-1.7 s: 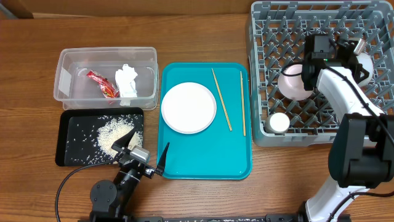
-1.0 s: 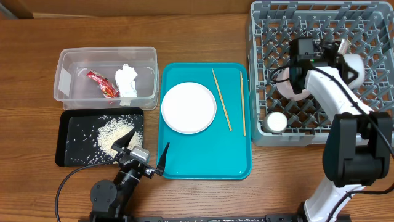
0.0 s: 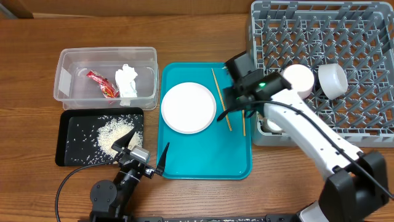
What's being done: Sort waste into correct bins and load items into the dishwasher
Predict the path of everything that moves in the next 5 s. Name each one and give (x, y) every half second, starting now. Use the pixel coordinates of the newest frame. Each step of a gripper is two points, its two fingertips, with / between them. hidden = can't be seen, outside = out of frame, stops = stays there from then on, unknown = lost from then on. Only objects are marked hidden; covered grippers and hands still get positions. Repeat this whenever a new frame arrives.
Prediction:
wooden chopstick: (222, 99) (223, 101) (223, 104) (245, 93) (266, 83) stops
robot's right gripper: (224, 103)/(236, 100) (225, 118)/(233, 116) (230, 121)/(230, 121) (263, 81)/(263, 81) (258, 93)/(268, 92) (225, 110)/(235, 108) (235, 112)/(245, 111) (239, 120)/(239, 120) (234, 115)/(244, 114) (236, 117)/(245, 116) (235, 117)/(249, 116)

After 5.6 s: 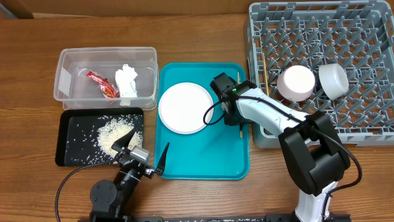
wooden chopstick: (239, 105) (239, 105) (239, 105) (238, 105) hidden hidden (267, 85) stops
pale pink plate: (186, 108) (185, 108) (184, 108) (183, 108) (183, 108) (183, 108) (183, 108) (183, 108) (183, 108) (183, 108) (201, 96)
robot's right gripper: (239, 120)/(248, 118) (236, 122)/(246, 120) (231, 118)/(243, 116) (232, 121)/(241, 120) (234, 127)/(234, 127) (253, 80)/(253, 80) (259, 87)/(269, 86) (209, 106)/(224, 103) (206, 114)/(214, 115) (205, 114)/(210, 115) (213, 118)/(213, 118)

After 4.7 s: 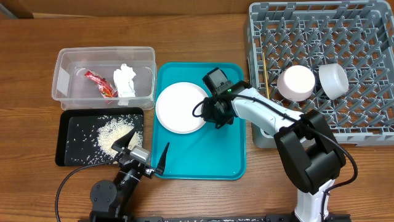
pale pink plate: (183, 108) (225, 78) (276, 39) (284, 37) (289, 37) (288, 40) (288, 44) stops
robot's right gripper: (207, 118)/(212, 119) (226, 106)/(226, 106) (311, 56)/(311, 56) (323, 39)/(323, 39) (304, 47)/(312, 47) (281, 51)/(298, 50) (211, 108)/(249, 89) (222, 124)/(259, 103) (273, 93)/(314, 80) (276, 126)/(310, 116) (274, 131)/(305, 121)

